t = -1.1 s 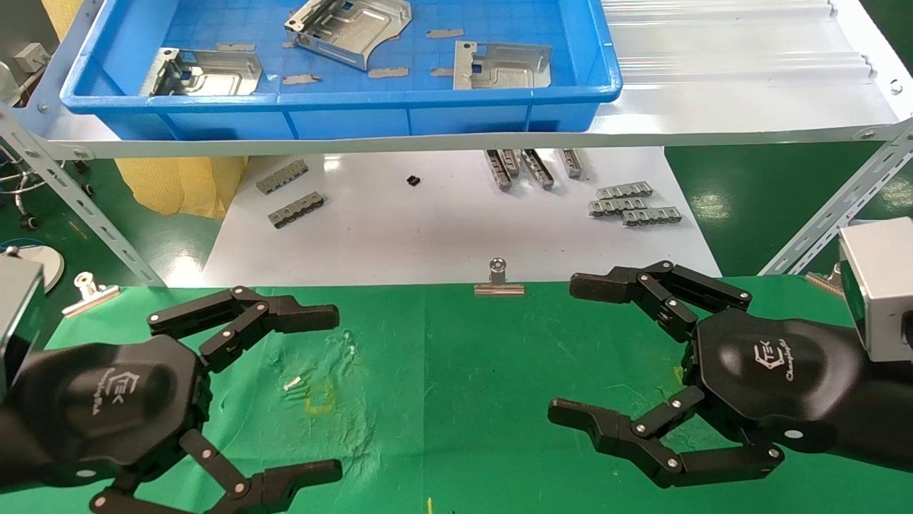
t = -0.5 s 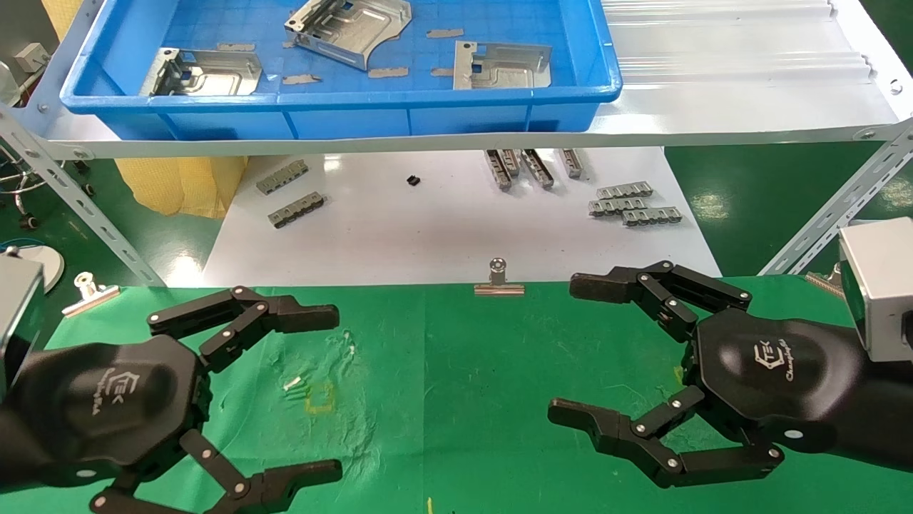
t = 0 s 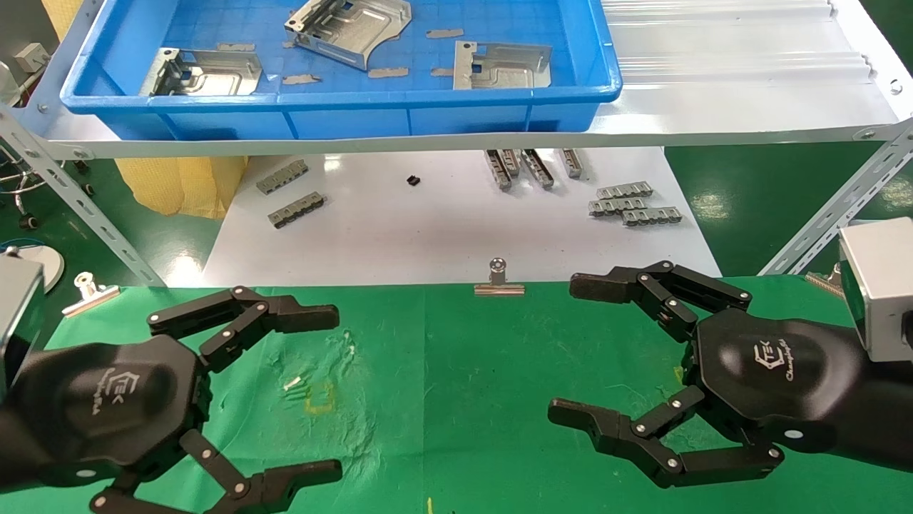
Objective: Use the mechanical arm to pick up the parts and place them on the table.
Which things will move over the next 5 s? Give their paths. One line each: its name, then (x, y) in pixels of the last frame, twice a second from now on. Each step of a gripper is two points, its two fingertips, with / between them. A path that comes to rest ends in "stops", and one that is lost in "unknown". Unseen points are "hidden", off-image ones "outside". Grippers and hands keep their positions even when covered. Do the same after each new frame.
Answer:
robot's left gripper: (337, 450)/(334, 324) (337, 450)/(334, 324) (337, 450)/(334, 324) (337, 450)/(334, 324) (337, 450)/(334, 324) (338, 433)/(333, 308) (350, 168)/(321, 79) outside (343, 8)/outside (347, 8)/outside outside
robot's right gripper: (559, 405)/(570, 280) (559, 405)/(570, 280) (559, 405)/(570, 280) (553, 396)/(564, 285) (541, 367)/(549, 303) (538, 342)/(540, 323) (538, 335)/(539, 329) (538, 335)/(539, 329) (538, 336)/(539, 329) (538, 346)/(541, 320) (544, 375)/(553, 297)

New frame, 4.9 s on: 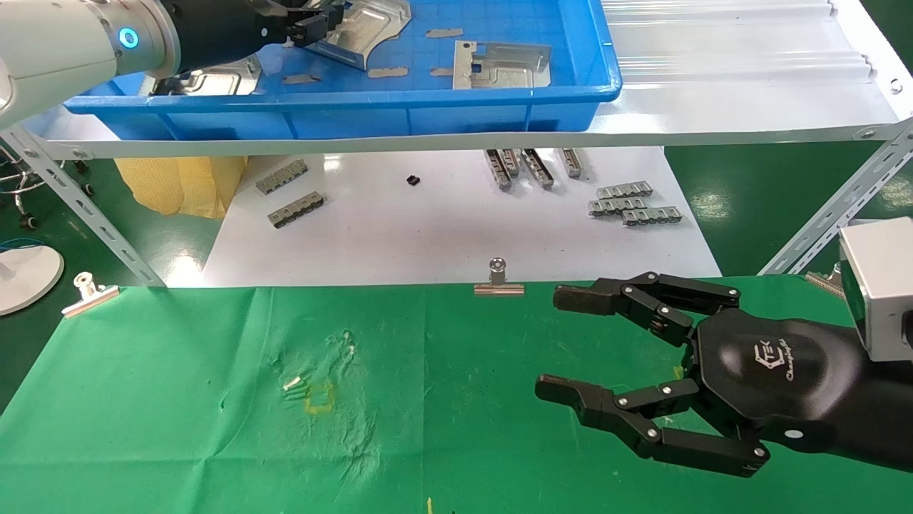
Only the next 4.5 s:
stamped metal bracket with curved cutout: (349, 26) (361, 18) (392, 29) (407, 160) (376, 247) (346, 334) (322, 404) stops
robot's left gripper: (342, 2)/outside outside outside (381, 107)/(378, 94) (342, 313)/(342, 302) (325, 359)/(327, 349) (333, 350)/(334, 334) (354, 337)/(349, 296) (354, 344)/(346, 281) (359, 344)/(346, 272)
robot's right gripper: (542, 368)/(549, 302) (553, 396)/(564, 285) (559, 405)/(570, 280) stops

